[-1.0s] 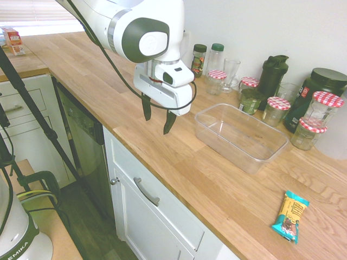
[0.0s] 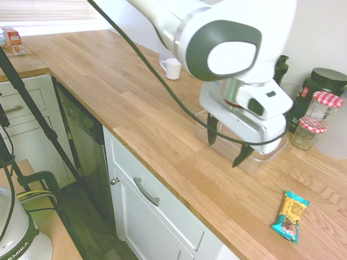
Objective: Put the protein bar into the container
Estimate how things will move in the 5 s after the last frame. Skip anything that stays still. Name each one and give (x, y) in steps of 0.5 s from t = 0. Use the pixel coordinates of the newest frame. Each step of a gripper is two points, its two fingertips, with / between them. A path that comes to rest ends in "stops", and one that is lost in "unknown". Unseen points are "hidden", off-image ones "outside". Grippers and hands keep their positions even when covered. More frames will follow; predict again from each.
yellow and teal protein bar: (291, 216) (291, 216) (291, 216) (290, 216) (290, 216) (290, 216) (287, 210) (297, 188) (278, 127) (244, 107) (241, 126)
gripper: (236, 165)/(214, 144) (280, 196)/(254, 172) (295, 213)/(268, 188) (299, 219)/(272, 194) (304, 224)/(276, 199) (304, 225)/(276, 199) (297, 216)/(281, 201) (308, 191)/(296, 183) (288, 127)/(277, 121) (248, 106)/(240, 103) (246, 126)/(238, 122)

